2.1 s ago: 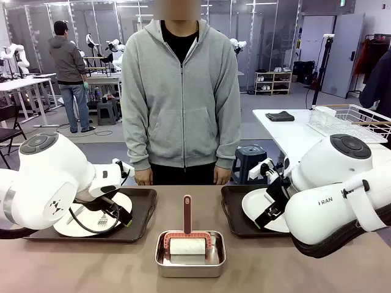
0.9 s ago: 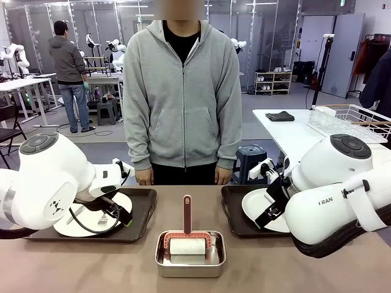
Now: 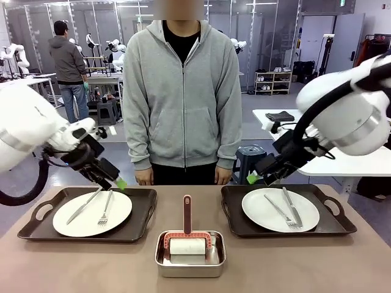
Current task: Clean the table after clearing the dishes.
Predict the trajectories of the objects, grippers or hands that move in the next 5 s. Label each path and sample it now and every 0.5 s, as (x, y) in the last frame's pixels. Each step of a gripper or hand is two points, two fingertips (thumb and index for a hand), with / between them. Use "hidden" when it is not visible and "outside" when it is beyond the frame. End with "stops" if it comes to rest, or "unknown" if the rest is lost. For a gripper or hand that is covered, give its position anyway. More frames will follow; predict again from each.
dark brown tray: (285, 211) (285, 211) (285, 211) (285, 211) (285, 211) (285, 211) (285, 211) (285, 211) (278, 204) (267, 179) (271, 152)
white plate: (280, 210) (280, 210) (280, 210) (280, 210) (280, 210) (280, 210) (280, 210) (280, 210) (274, 202) (266, 178) (272, 150)
silver knife: (293, 208) (293, 208) (293, 208) (293, 208) (293, 208) (293, 208) (292, 208) (292, 208) (285, 199) (272, 173) (272, 145)
silver fork: (281, 212) (281, 212) (281, 212) (281, 212) (281, 212) (281, 212) (281, 212) (281, 212) (275, 204) (267, 178) (272, 151)
hand on the left: (152, 184)/(148, 189) (153, 184)/(149, 189) (153, 184)/(149, 189) (153, 184)/(149, 189) (151, 183)/(147, 189) (161, 180)/(160, 185) (184, 181)/(183, 187) (209, 187)/(207, 195) (219, 188)/(217, 196) (219, 177)/(217, 183) (244, 160)/(238, 164)
hand on the right: (216, 181)/(219, 186) (216, 181)/(219, 186) (216, 181)/(219, 186) (216, 181)/(219, 186) (213, 180)/(217, 185) (219, 175)/(222, 182) (247, 177)/(253, 183) (286, 184)/(296, 187) (297, 181)/(309, 181) (270, 157)/(279, 157) (257, 136)/(263, 133)
robot's left gripper: (123, 187)/(110, 187) (83, 170)/(85, 186) (29, 165)/(34, 184) outside outside stops
robot's right gripper: (266, 183)/(250, 180) (278, 186)/(273, 167) (327, 190)/(325, 166) outside outside outside outside outside outside outside outside

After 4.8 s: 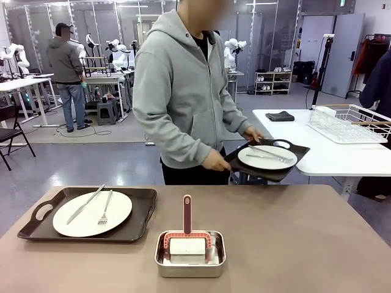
dark brown tray: (267, 159) (278, 140) (288, 134) (294, 132) (295, 132) (296, 132) (296, 132) hidden hidden hidden hidden
white plate: (268, 157) (278, 139) (287, 132) (292, 131) (293, 131) (294, 131) (294, 131) hidden hidden hidden hidden
silver knife: (269, 153) (276, 135) hidden hidden (292, 128) (292, 128) (292, 128) hidden hidden hidden hidden
silver fork: (268, 158) (278, 139) hidden hidden (293, 130) (293, 130) (293, 130) hidden hidden hidden hidden
hand on the left: (230, 167)/(225, 171) (263, 148)/(258, 153) outside outside outside outside (292, 128)/(287, 132) outside outside outside outside
hand on the right: (257, 141)/(264, 139) (257, 128)/(262, 126) outside outside outside outside outside outside outside outside outside
robot's right gripper: outside (387, 154)/(382, 129) (292, 168)/(280, 157) (254, 187)/(246, 195) (250, 187)/(244, 197) (247, 187)/(242, 197) (215, 192)/(215, 202) (200, 205)/(202, 212) (197, 206)/(198, 214) (192, 209)/(192, 216) (190, 212)/(189, 217)

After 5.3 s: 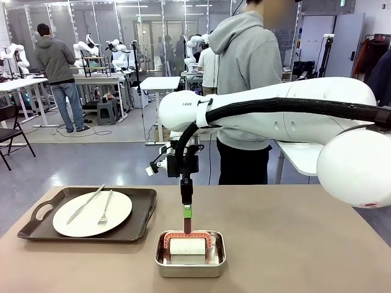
pink lint roller: (188, 233) (188, 232) (191, 223) (196, 209) (203, 200) (214, 196) (242, 206) (244, 205) (244, 206) (244, 210) (246, 214)
silver fork: hidden hidden hidden (293, 129) hidden hidden hidden hidden hidden hidden (322, 98)
hand on the left: outside outside outside (289, 128)/(284, 131) outside outside (291, 109)/(290, 114) (287, 107)/(285, 112) outside outside (323, 97)/(323, 102)
robot's right gripper: (188, 214)/(188, 217) (187, 216)/(187, 216) (190, 204)/(190, 206) (197, 184)/(197, 186) (197, 189)/(196, 191) (227, 177)/(224, 177) (258, 198)/(255, 195) (259, 198)/(256, 195) (261, 200)/(258, 196) (258, 205)/(255, 201) (258, 207)/(254, 203)

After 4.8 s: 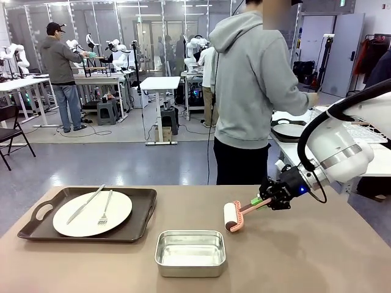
pink lint roller: (241, 214) (254, 214) (288, 216) (319, 217) (335, 217) (335, 216) (335, 214) (337, 210) (338, 206) (338, 205) (336, 202)
white plate: (294, 131) (294, 131) (294, 131) (294, 130) (293, 128) (290, 118) (288, 110) (291, 110) (294, 109) (300, 111) (299, 110)
silver fork: (318, 93) (329, 104) (331, 110) stops
dark gray cloth: hidden hidden hidden hidden hidden hidden (295, 104) (299, 105) (303, 105) (283, 92) (297, 101)
hand on the left: (318, 95)/(318, 100) (331, 100)/(330, 106) (326, 109)/(324, 115) (303, 131)/(297, 136) (299, 129)/(293, 135) (293, 117)/(289, 123) (288, 107)/(287, 112) (290, 107)/(291, 112) (292, 107)/(295, 112) stops
robot's right gripper: (256, 207)/(253, 203) (267, 209)/(264, 204) (303, 210)/(300, 206) (335, 210)/(332, 206) (355, 209)/(352, 205) (352, 203)/(347, 201) (350, 197)/(344, 195) (352, 190)/(346, 189) stops

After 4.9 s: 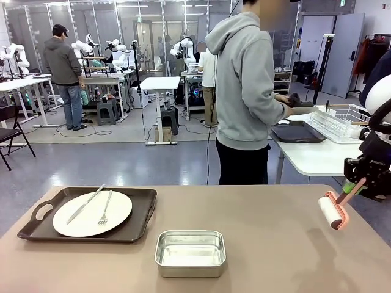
pink lint roller: (338, 205) (324, 191) (262, 169) (212, 189) (197, 209) (196, 209) (190, 221) (188, 228) (188, 230) stops
white plate: (298, 110) (304, 107) hidden (360, 105) (357, 114) (359, 112) stops
hand on the left: (292, 109)/(294, 114) (306, 103)/(309, 108) outside (368, 91)/(370, 98) (366, 99)/(366, 106) (356, 101)/(353, 107) (312, 128)/(307, 135) (264, 154)/(267, 158) (254, 159)/(260, 161) (254, 158)/(260, 160) (242, 158)/(249, 161)
robot's right gripper: (352, 192)/(346, 190) (337, 178)/(332, 178) (267, 148)/(264, 151) (213, 172)/(212, 176) (199, 191)/(199, 195) (199, 190)/(199, 194) (190, 203)/(190, 207) (187, 211)/(187, 215) (187, 217)/(188, 221) stops

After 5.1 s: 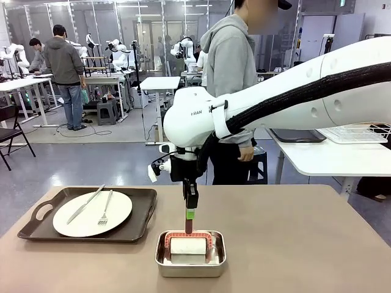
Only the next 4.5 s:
hand on the left: (239, 159)/(246, 161) (221, 164)/(218, 167) (169, 175)/(166, 179) (156, 170)/(154, 175) (169, 175)/(166, 180) (171, 179)/(168, 184) (156, 181)/(153, 187) (148, 183)/(145, 188) stops
hand on the right: outside (252, 148)/(256, 151) (225, 163)/(227, 168) (221, 172)/(222, 178) (235, 178)/(238, 183) (238, 182)/(242, 186) (224, 182)/(228, 187) (216, 183)/(219, 187) stops
robot's right gripper: (189, 213)/(190, 219) (190, 197)/(193, 208) (189, 185)/(192, 199) (190, 184)/(194, 199) (190, 184)/(193, 199) (190, 184)/(193, 199) (195, 174)/(192, 178) (246, 179)/(247, 162) (336, 192)/(346, 170) outside

